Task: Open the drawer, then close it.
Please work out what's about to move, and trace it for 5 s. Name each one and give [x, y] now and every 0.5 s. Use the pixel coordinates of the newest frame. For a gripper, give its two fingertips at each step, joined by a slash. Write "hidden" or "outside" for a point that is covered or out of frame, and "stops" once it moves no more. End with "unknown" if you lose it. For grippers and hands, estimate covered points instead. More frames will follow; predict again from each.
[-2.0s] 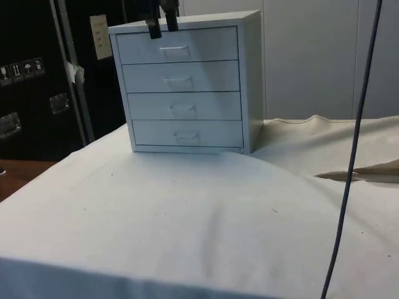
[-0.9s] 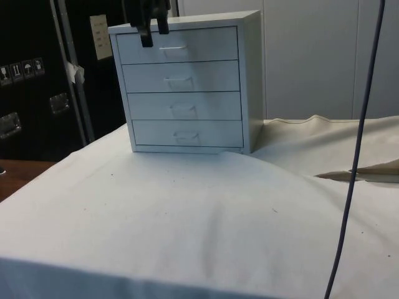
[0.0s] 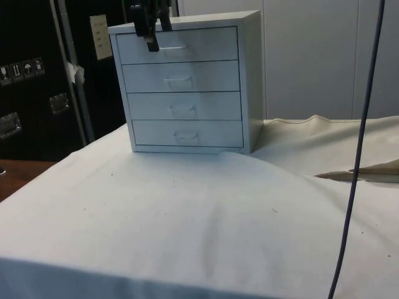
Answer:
white metal drawer: [178, 45] [178, 45] [178, 45] [178, 45] [178, 45] [176, 46] [174, 45] [171, 46] [167, 49] [164, 53] [161, 57]
black robot gripper: [154, 50]/[167, 30] [159, 54]/[170, 31] [161, 64]/[171, 39] [165, 66]/[173, 45] [168, 67]/[174, 51] [171, 60]/[174, 52] [168, 57]/[169, 51] [163, 57]/[164, 52] [157, 62]/[158, 56] [150, 69]/[152, 63] [145, 75]/[146, 69]

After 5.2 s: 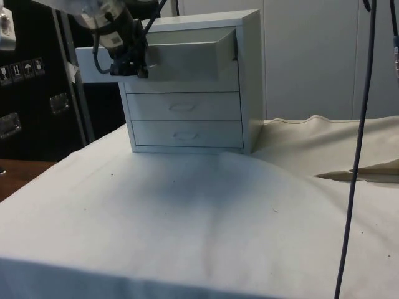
white metal drawer: [160, 58] [160, 58] [161, 64] [163, 71] stops
black robot gripper: [143, 77]/[145, 70] [144, 77]/[145, 71] [138, 87]/[144, 68] [131, 97]/[142, 65] [127, 111]/[142, 71] [128, 119]/[143, 80] [132, 115]/[142, 89] [138, 104]/[142, 96] [143, 97]/[145, 94] [145, 91]/[147, 88] [146, 83]/[148, 80]

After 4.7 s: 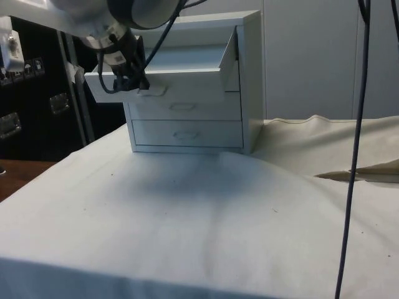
white metal drawer: [164, 75] [164, 70] [165, 65] [167, 59] [170, 54] [172, 49] [175, 47] [176, 46] stops
black robot gripper: [146, 88]/[148, 85] [147, 79]/[148, 76] [149, 70]/[151, 67] [152, 62]/[154, 59] [156, 55]/[158, 52] [163, 49]/[165, 46] [168, 45]/[170, 42] [170, 42]/[172, 39] [171, 42]/[173, 39] [170, 42]/[172, 39] [165, 42]/[167, 39]

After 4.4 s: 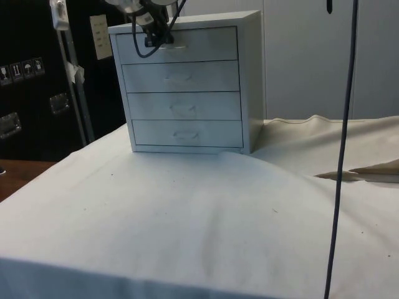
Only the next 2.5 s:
black robot gripper: [171, 42]/[173, 39] [166, 42]/[168, 39] [162, 42]/[164, 38] [157, 41]/[159, 38] [153, 45]/[156, 39] [150, 47]/[154, 39]

